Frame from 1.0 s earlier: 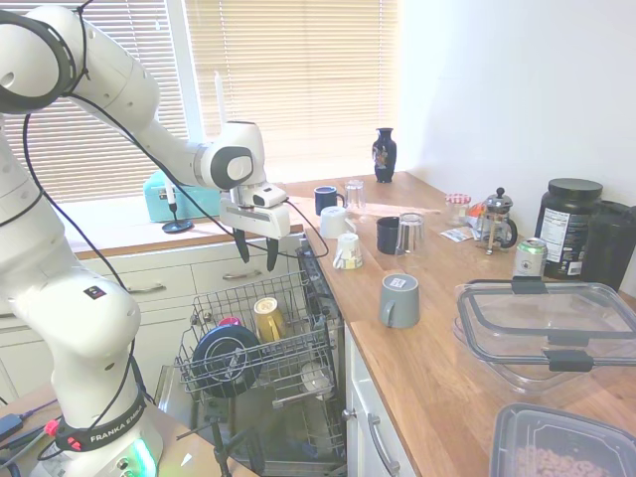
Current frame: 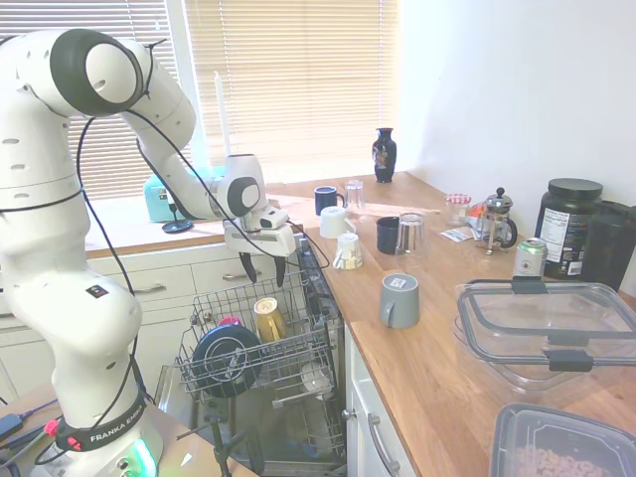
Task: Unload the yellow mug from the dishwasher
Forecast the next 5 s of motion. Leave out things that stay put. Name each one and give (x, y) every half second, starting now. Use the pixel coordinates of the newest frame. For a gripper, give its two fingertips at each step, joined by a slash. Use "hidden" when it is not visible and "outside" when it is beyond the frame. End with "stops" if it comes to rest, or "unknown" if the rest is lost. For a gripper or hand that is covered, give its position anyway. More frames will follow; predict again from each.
yellow mug: (269, 321) (269, 321) (269, 321) (270, 321) (270, 321) (270, 322) (269, 322) (270, 322) (270, 322) (269, 317) (266, 308)
gripper: (280, 282)/(256, 279) (281, 284)/(258, 286) (281, 299)/(258, 302) (287, 307)/(264, 312) (280, 316)/(257, 321) (284, 325)/(261, 330) (283, 324)/(261, 330) (283, 328)/(268, 332) (281, 330)/(275, 331) (279, 330)/(276, 330) (278, 316)/(275, 317)

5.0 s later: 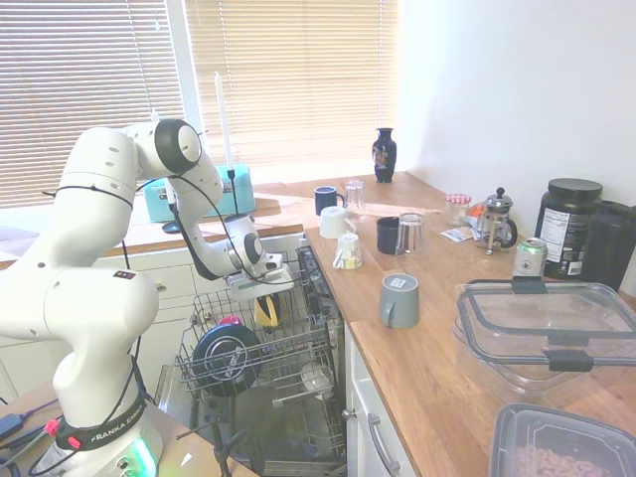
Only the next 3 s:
yellow mug: (266, 308) (268, 284) (275, 255) (297, 247) (318, 240) (327, 241) (333, 238)
gripper: (278, 316)/(275, 317) (279, 291)/(276, 292) (282, 262)/(279, 263) (303, 239)/(300, 240) (323, 248)/(320, 248) (331, 250)/(328, 250) (337, 243)/(334, 244)

